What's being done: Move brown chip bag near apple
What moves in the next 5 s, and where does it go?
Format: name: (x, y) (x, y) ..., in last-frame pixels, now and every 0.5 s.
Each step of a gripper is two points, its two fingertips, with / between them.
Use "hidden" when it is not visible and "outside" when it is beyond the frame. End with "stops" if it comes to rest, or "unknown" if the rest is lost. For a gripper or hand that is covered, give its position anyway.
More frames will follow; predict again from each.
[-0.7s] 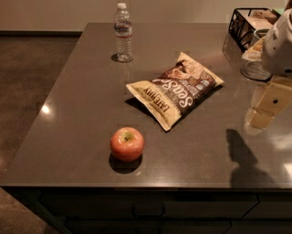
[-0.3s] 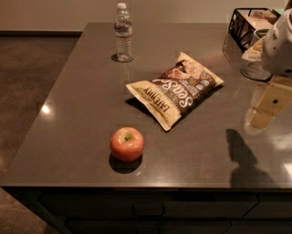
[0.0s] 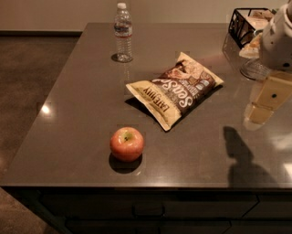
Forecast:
brown chip bag: (175, 90) (175, 90) (175, 90) (175, 90) (175, 90) (175, 89) (174, 86) (169, 88) (168, 95) (169, 100) (169, 103)
robot gripper: (250, 128)/(240, 54) (233, 115)/(220, 51) (215, 110)/(198, 53) (196, 108)/(175, 57) (186, 107)/(163, 67) (180, 104)/(160, 77) (174, 95)/(165, 83) (170, 90)/(165, 84) (169, 95)/(165, 89) (170, 100)/(166, 94) (169, 103)/(165, 96)

